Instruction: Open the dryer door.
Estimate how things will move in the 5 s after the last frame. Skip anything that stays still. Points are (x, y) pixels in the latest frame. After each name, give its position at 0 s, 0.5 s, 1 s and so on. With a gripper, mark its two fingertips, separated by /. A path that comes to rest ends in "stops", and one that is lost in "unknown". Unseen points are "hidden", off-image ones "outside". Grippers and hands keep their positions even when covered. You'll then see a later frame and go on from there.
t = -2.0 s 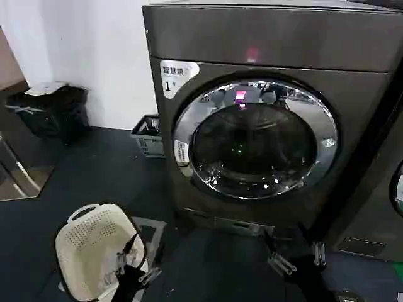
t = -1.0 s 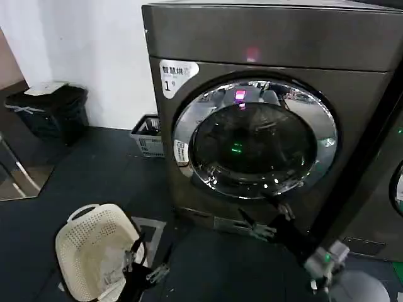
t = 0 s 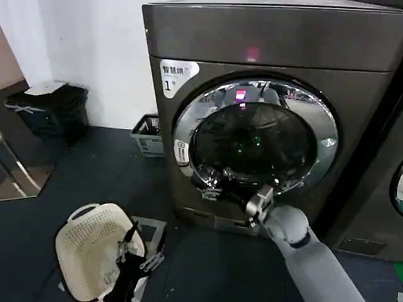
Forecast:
round glass dryer door with chrome rim: (255, 140) (255, 140) (254, 143) (253, 153) (257, 169) (263, 183) (267, 189) (268, 191) (269, 193) (272, 194) (288, 206)
left gripper: (138, 221)/(166, 228) (134, 220)/(162, 226) (129, 211)/(157, 217) (120, 190)/(144, 197) (126, 166)/(146, 174) (145, 150)/(159, 160) (170, 154)/(182, 167) (193, 170)/(205, 188) (216, 186)/(228, 208) (231, 194)/(242, 219) (253, 199)/(264, 228)
right gripper: (191, 179)/(212, 161) (181, 172)/(201, 154) (176, 180)/(195, 159) (176, 208)/(191, 179) (188, 248)/(197, 211) (208, 283)/(217, 236) (225, 288)/(232, 241) (248, 271)/(254, 230) (271, 254)/(275, 220) (310, 224)/(322, 196) outside

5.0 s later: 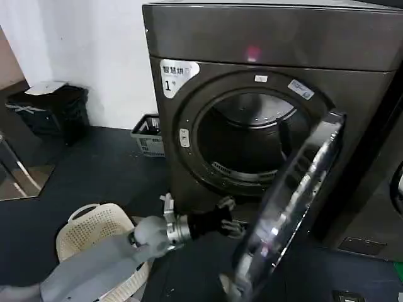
round glass dryer door with chrome rim: (288, 206) (323, 217) (348, 220) (372, 221) (390, 210) (396, 198) stops
left gripper: (253, 199)/(264, 228) (279, 206)/(292, 235) (301, 210)/(317, 240) (323, 214)/(340, 245) (352, 202)/(371, 233) (365, 198)/(386, 228) (351, 195)/(371, 226) (302, 182)/(319, 212) (237, 184)/(251, 211) (181, 198)/(191, 223) (122, 212)/(126, 240)

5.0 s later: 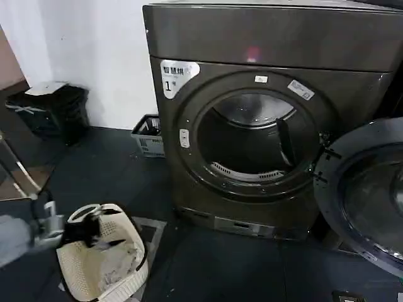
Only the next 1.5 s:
left gripper: (122, 212)/(126, 240) (83, 229)/(81, 259) (77, 235)/(74, 264) (76, 234)/(72, 264)

